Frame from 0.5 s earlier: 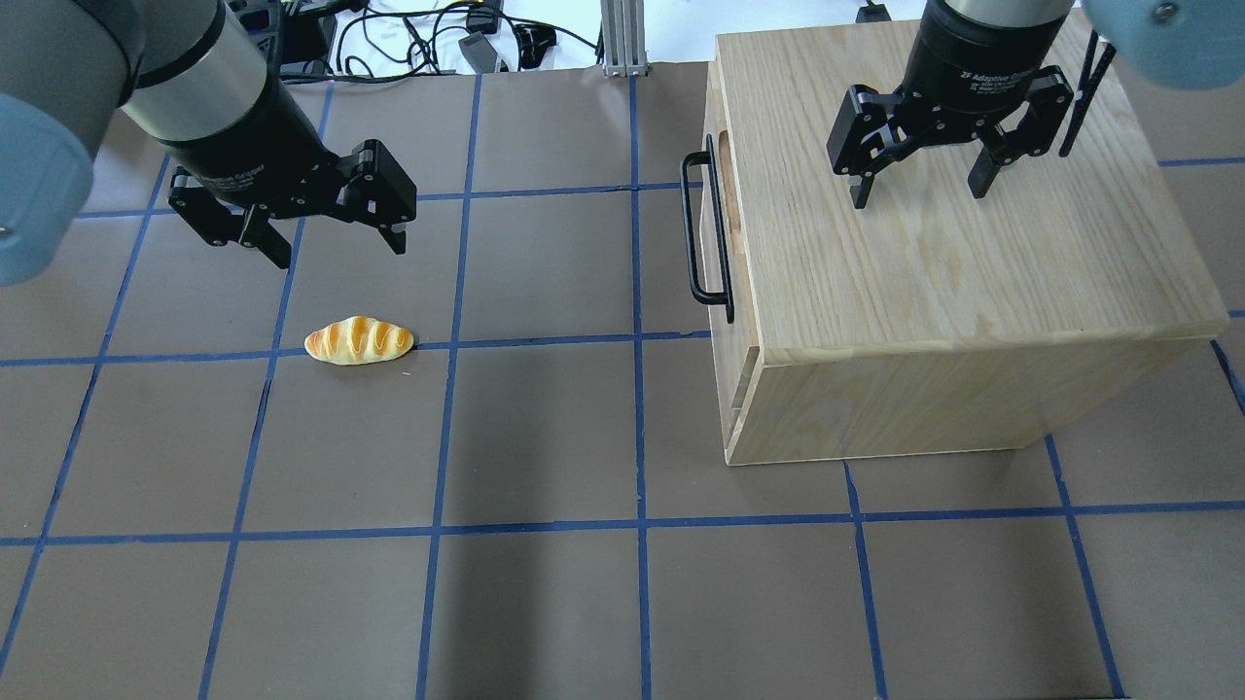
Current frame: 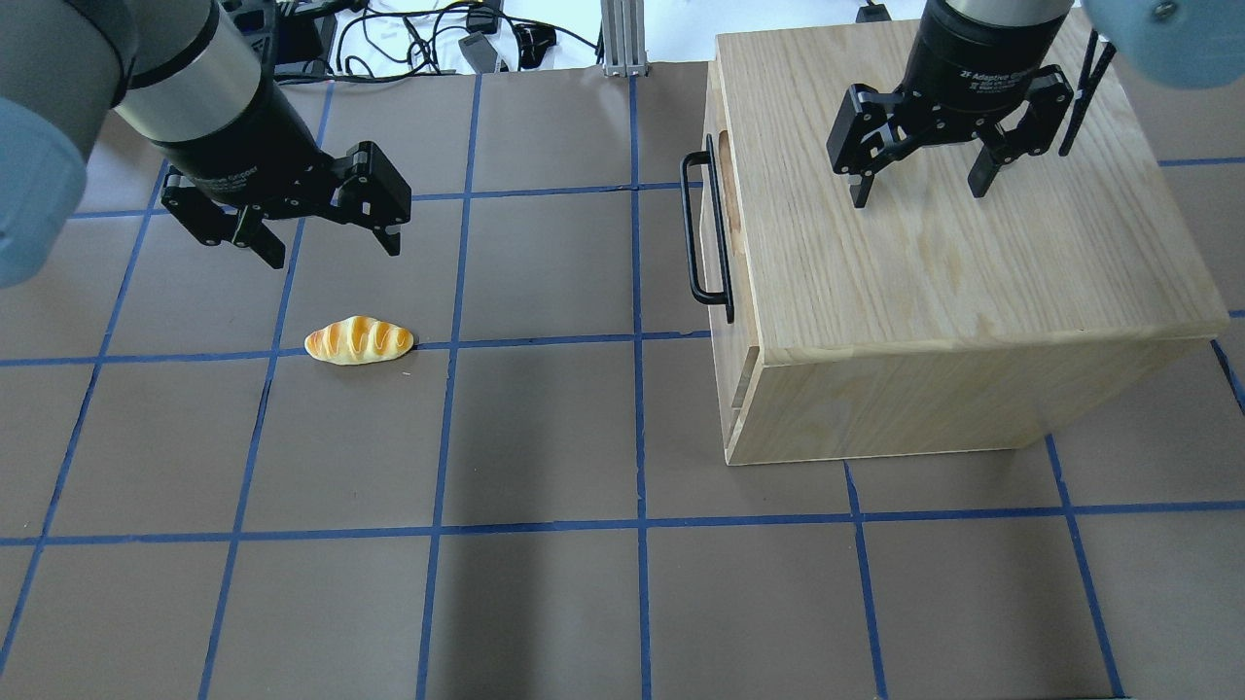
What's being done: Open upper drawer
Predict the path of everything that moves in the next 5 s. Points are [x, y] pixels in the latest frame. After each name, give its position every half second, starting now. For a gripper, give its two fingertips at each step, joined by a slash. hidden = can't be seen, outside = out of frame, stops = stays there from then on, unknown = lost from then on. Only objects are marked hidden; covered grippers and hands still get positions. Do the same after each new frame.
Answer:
wooden upper drawer with black handle: [860, 231] [860, 231] [860, 231] [860, 231] [860, 231] [860, 231] [860, 231] [860, 231] [785, 235] [711, 239] [647, 244]
robot's left gripper: [287, 260]/[393, 247] [288, 260]/[394, 248] [291, 261]/[396, 249] [295, 262]/[400, 250] [326, 260]/[428, 245] [474, 249]/[564, 229] [603, 244]/[686, 221] [625, 250]/[707, 238] [560, 244]/[637, 231] [480, 241]/[555, 223] [411, 245]/[487, 228]

